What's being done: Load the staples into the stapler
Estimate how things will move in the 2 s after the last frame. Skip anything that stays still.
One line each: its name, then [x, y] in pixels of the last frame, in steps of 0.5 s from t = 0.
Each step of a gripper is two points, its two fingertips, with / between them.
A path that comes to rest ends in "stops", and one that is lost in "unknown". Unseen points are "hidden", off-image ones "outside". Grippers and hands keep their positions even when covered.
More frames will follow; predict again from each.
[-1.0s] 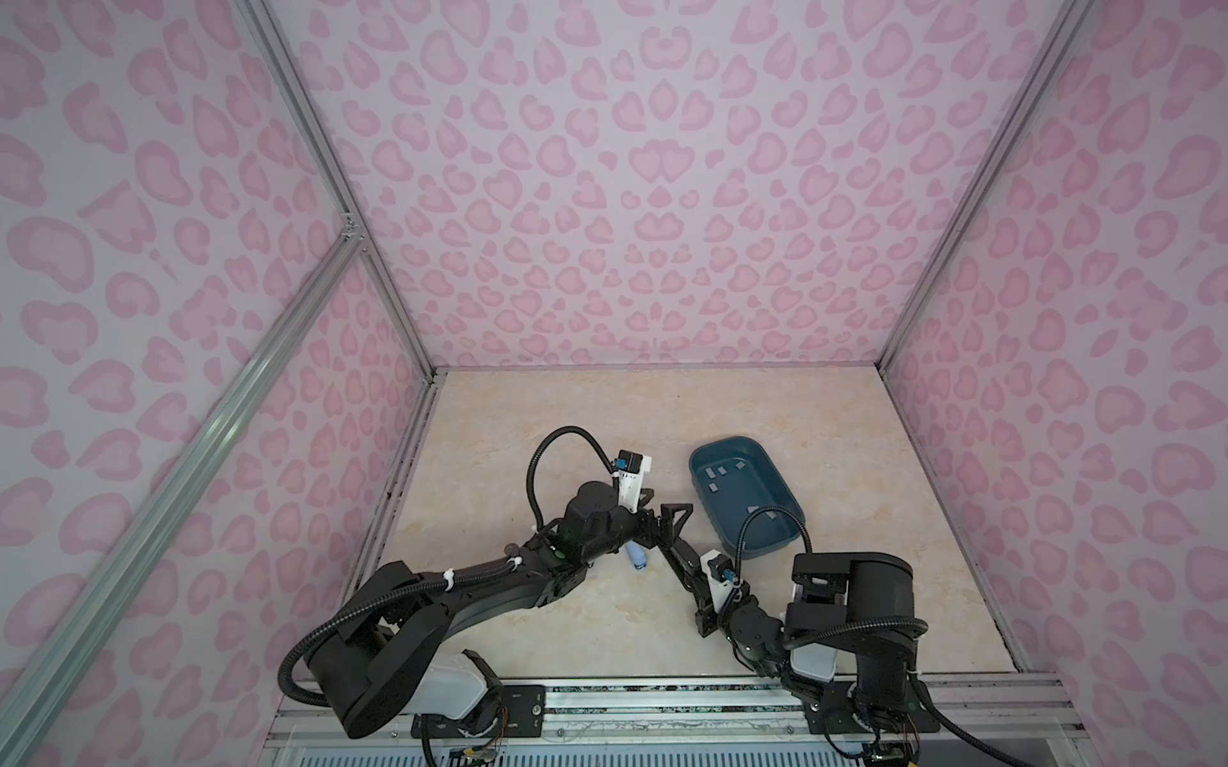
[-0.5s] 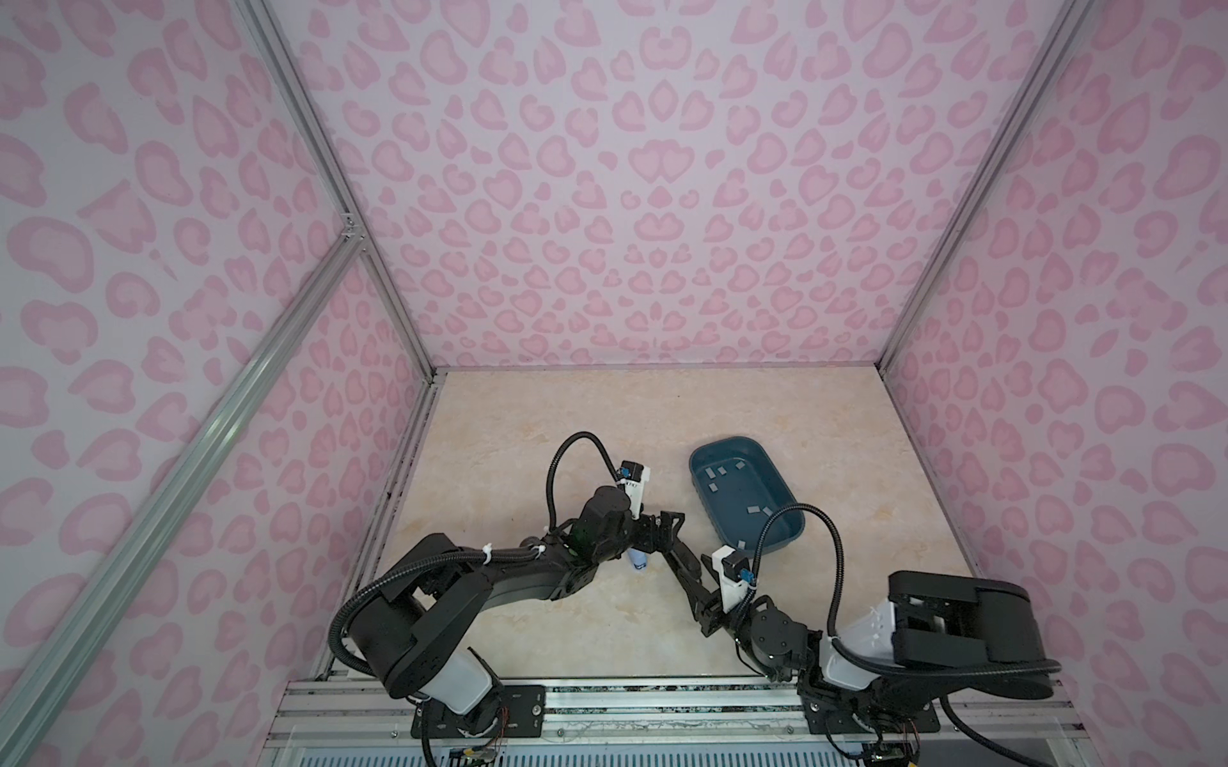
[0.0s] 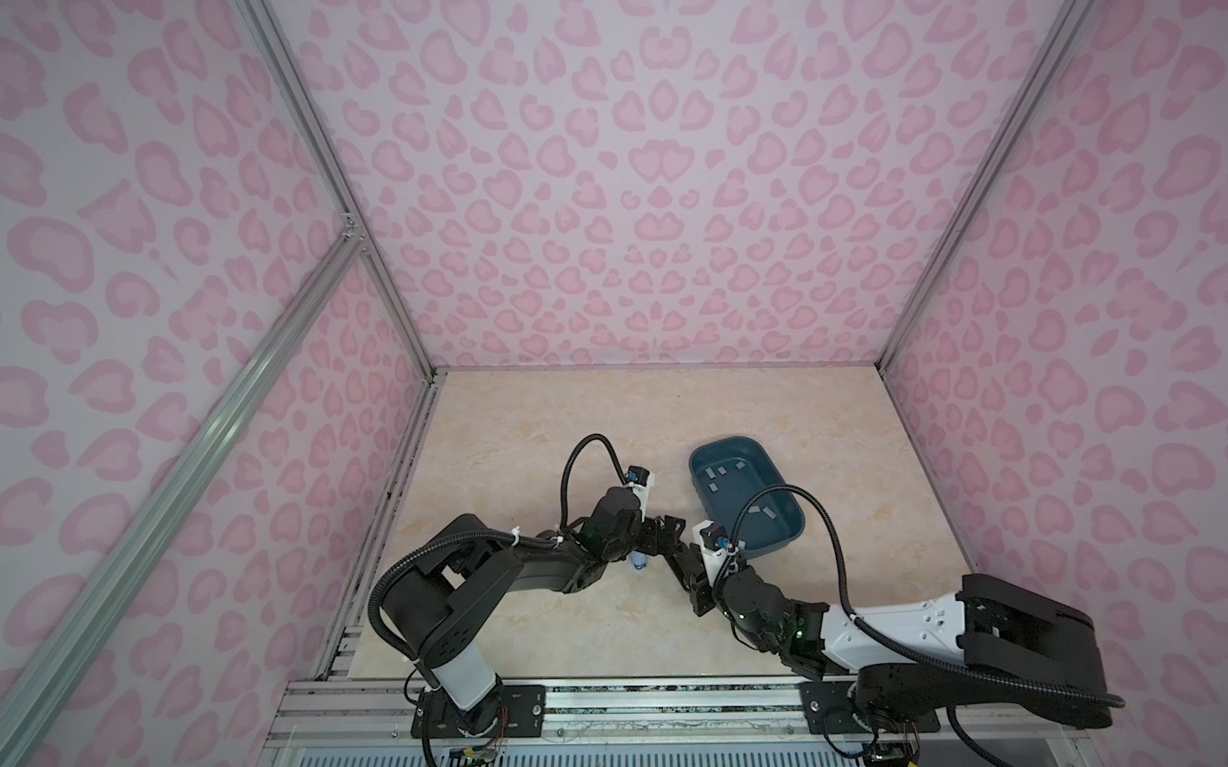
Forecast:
robot's left gripper: [646, 514]/[685, 524] [647, 517]/[685, 527] [647, 492]/[687, 501] [543, 440]/[593, 435] [440, 492]/[486, 472]
robot's right gripper: [677, 554]/[689, 547] [672, 561]/[680, 557] [663, 537]/[685, 528] [806, 436]/[859, 456] [831, 470]/[879, 485]

